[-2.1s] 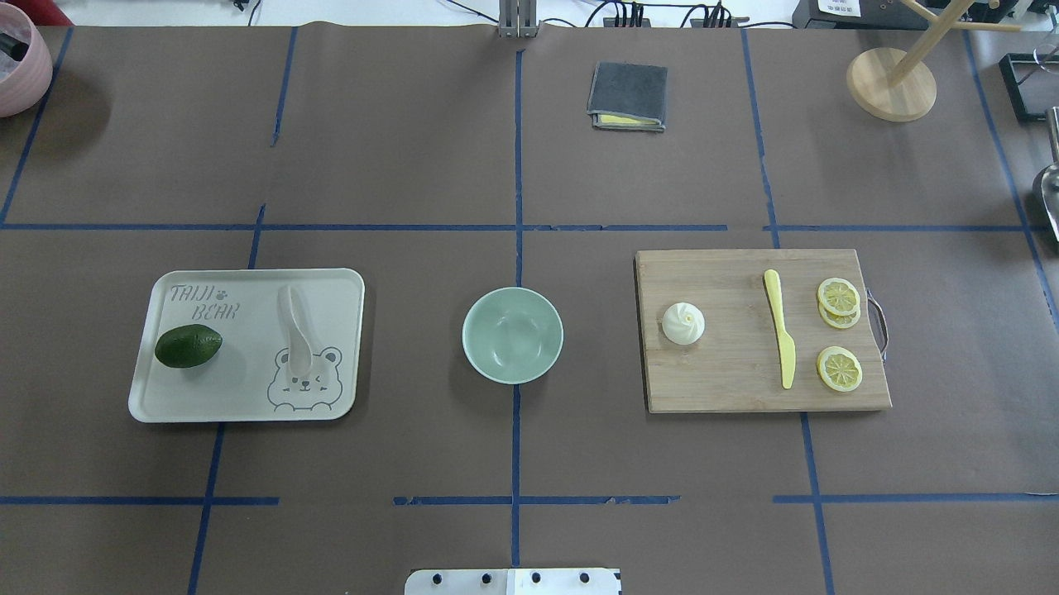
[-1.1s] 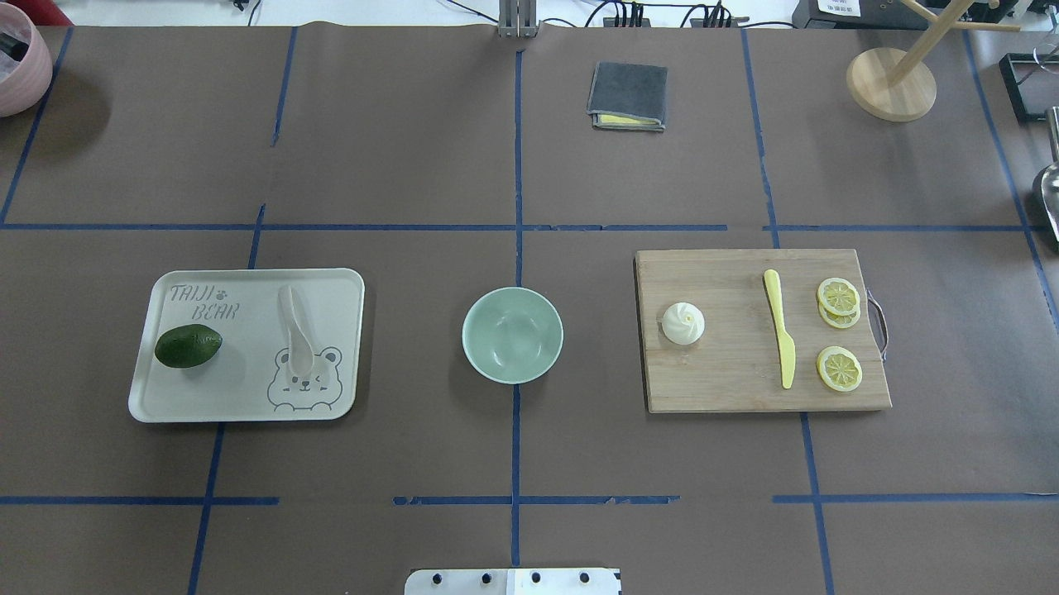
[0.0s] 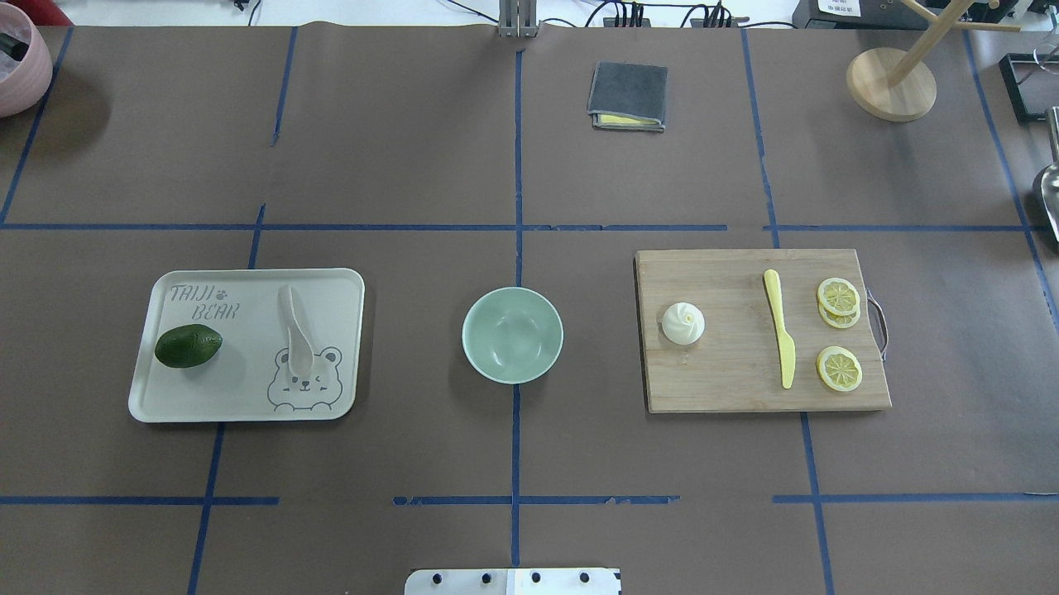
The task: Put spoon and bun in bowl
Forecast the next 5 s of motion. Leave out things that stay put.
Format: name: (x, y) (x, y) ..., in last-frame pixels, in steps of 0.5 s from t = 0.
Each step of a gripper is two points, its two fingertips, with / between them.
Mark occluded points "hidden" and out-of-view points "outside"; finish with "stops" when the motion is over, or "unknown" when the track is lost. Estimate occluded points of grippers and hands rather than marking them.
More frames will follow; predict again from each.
white ceramic spoon: (296, 334) (296, 334) (296, 334) (296, 334) (296, 334) (296, 334) (295, 333) (350, 317) (454, 310) (496, 319) (497, 322)
robot's left gripper: (18, 121)/(68, 153) (150, 211)/(206, 227) (232, 290)/(293, 285) (267, 316)/(316, 308) (275, 316)/(317, 310) (286, 315)/(311, 311) (296, 311)/(307, 310) (363, 285)/(374, 282) (448, 281)/(460, 276) (480, 299)/(495, 294) (449, 298)/(509, 286)

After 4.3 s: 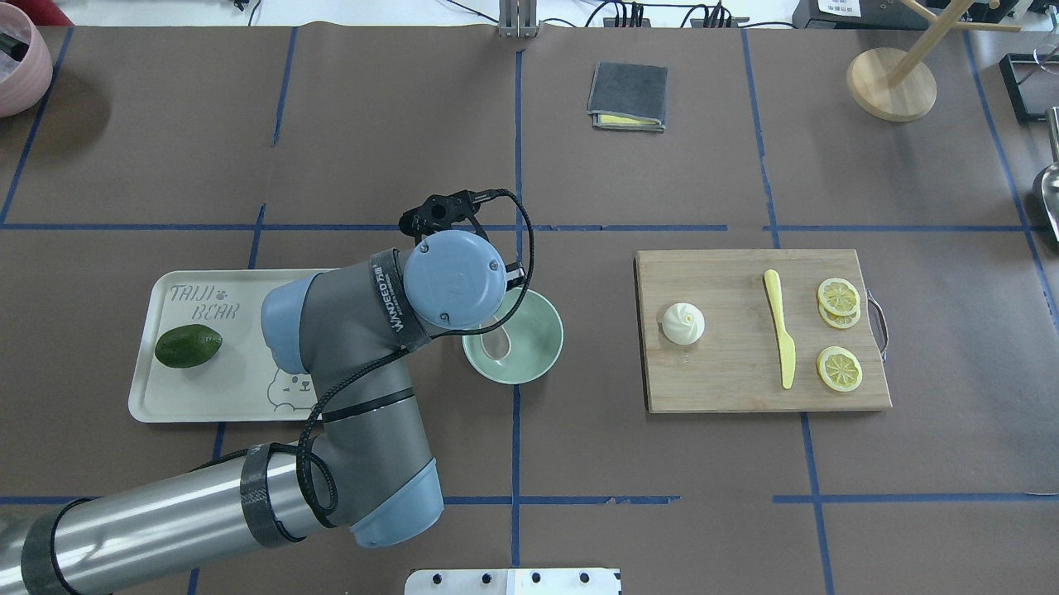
white steamed bun: (682, 322) (682, 322) (682, 322) (682, 322) (682, 322) (682, 322) (682, 322) (682, 322) (682, 322) (679, 322) (655, 319)
robot's left gripper: (475, 294)/(486, 289) (467, 303)/(505, 290) (399, 256)/(468, 259) (164, 103)/(228, 142) outside outside outside outside outside stops
robot's right gripper: outside outside outside outside (988, 138)/(1042, 115) (853, 184)/(911, 167) (683, 264)/(746, 250) (638, 306)/(694, 292) (656, 316)/(698, 306) (662, 322)/(692, 314) (641, 309)/(651, 307)

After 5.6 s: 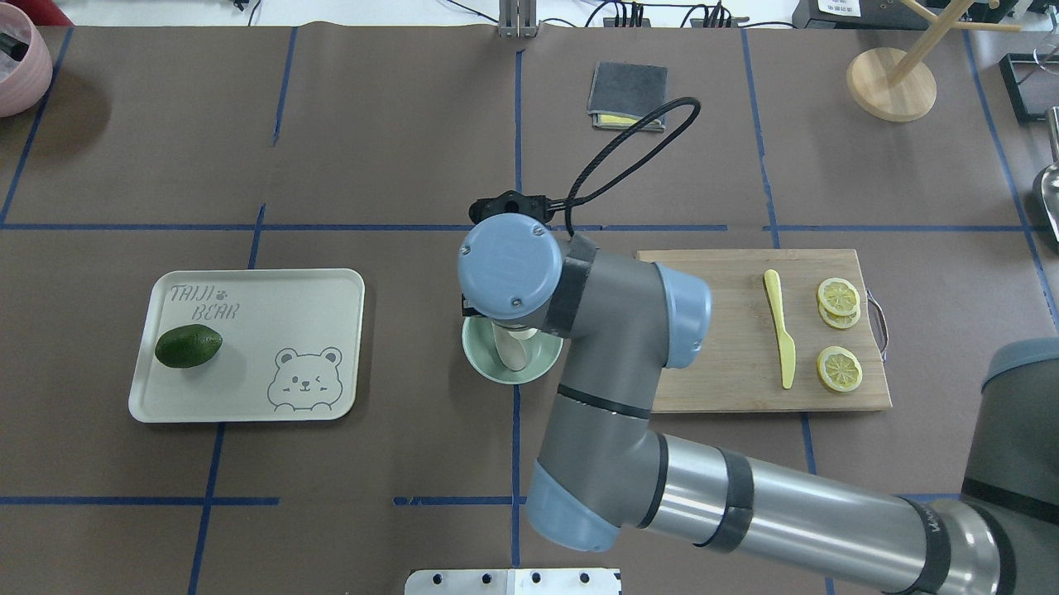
white steamed bun: (518, 319) hidden hidden hidden (534, 336) stops
robot's right gripper: (514, 312)/(521, 311) (502, 339)/(519, 337) (484, 337)/(539, 332) (486, 305)/(553, 298) (668, 167)/(734, 148) (942, 104)/(1000, 72) outside outside outside stops

